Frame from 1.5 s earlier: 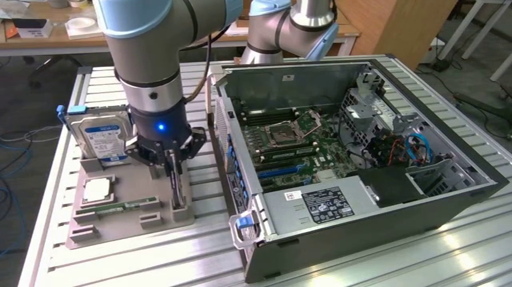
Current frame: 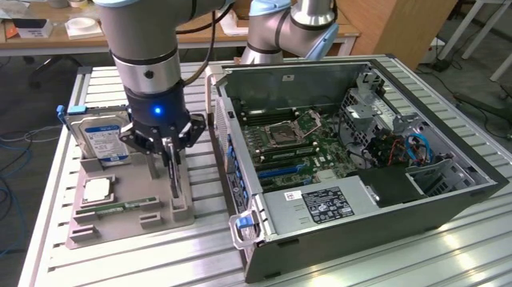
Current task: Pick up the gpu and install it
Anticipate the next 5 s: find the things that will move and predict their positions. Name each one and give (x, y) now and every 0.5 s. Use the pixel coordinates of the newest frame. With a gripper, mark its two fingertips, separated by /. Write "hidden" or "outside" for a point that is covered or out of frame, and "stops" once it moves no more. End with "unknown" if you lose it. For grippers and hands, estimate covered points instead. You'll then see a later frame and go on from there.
graphics card: (174, 169) (173, 166) (172, 162) (172, 158) (170, 154) (169, 149) (168, 144) (167, 139) (166, 132) (165, 125) (164, 120)
black two-finger gripper: (166, 167)/(179, 164) (165, 163)/(179, 161) (164, 160)/(178, 158) (164, 156)/(177, 154) (163, 152)/(177, 150) (162, 148)/(176, 145) (161, 143)/(176, 141) (160, 137)/(175, 135) (158, 132)/(174, 129) (157, 125)/(173, 123) (156, 121)/(172, 118)

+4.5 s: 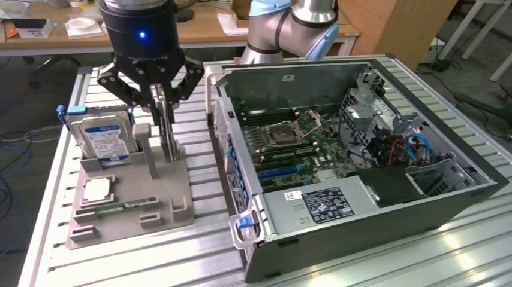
graphics card: (165, 125) (164, 120) (163, 115) (162, 109) (164, 107) (165, 105) (172, 102) (185, 101) (198, 100) (210, 99) (222, 98)
black two-finger gripper: (157, 125)/(173, 123) (156, 121)/(172, 118) (155, 116)/(172, 113) (154, 111)/(171, 108) (155, 109)/(172, 106) (156, 106)/(173, 104) (164, 105)/(181, 103) (177, 104)/(194, 102) (189, 102)/(206, 101) (202, 101)/(217, 100) (214, 100)/(228, 99)

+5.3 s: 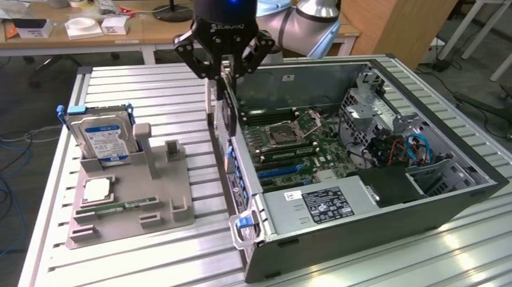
graphics card: (229, 98) (239, 97) (247, 97) (255, 96) (261, 96) (266, 96) (272, 96) (277, 95) (282, 95) (287, 94) (292, 94)
black two-finger gripper: (221, 100)/(235, 98) (229, 99)/(244, 97) (238, 99)/(252, 97) (246, 98)/(260, 96) (251, 98)/(265, 96) (257, 97)/(270, 95) (262, 97)/(276, 95) (268, 97)/(280, 94) (273, 96)/(285, 94) (279, 95)/(290, 93) (284, 95)/(294, 92)

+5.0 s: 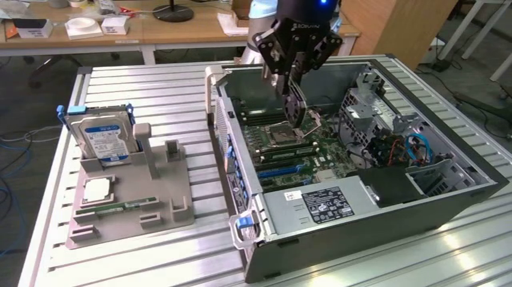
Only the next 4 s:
graphics card: (292, 94) (297, 94) (302, 94) (306, 93) (311, 93) (315, 92) (320, 92) (325, 91) (329, 91)
black two-finger gripper: (284, 95)/(294, 92) (289, 95)/(299, 92) (294, 94)/(304, 91) (299, 94)/(308, 91) (303, 94)/(312, 91) (308, 93)/(317, 90) (313, 93)/(322, 90) (318, 93)/(326, 90) (322, 92)/(330, 89)

